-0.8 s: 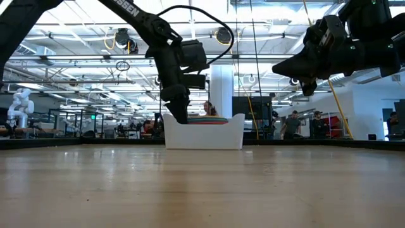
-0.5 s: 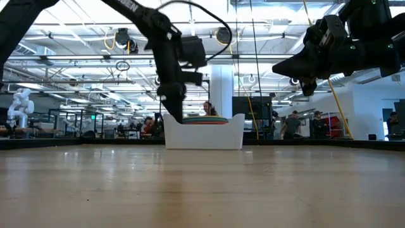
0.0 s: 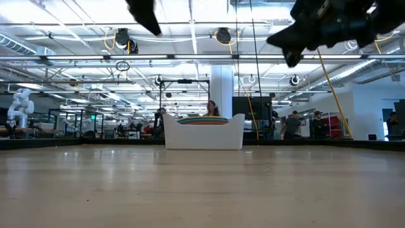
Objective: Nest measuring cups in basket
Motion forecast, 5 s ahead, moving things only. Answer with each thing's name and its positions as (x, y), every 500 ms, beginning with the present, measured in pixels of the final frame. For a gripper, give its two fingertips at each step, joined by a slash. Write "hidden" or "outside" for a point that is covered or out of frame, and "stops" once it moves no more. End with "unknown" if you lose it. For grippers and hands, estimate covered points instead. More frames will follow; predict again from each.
robot's left gripper: (164, 42)/(164, 41) (127, 6)/(127, 6) (131, 36)/(131, 35) (126, 49)/(125, 48) stops
robot's right gripper: (268, 41)/(268, 41) (311, 9)/(311, 9) (312, 46)/(312, 46) (311, 56)/(311, 56) stops

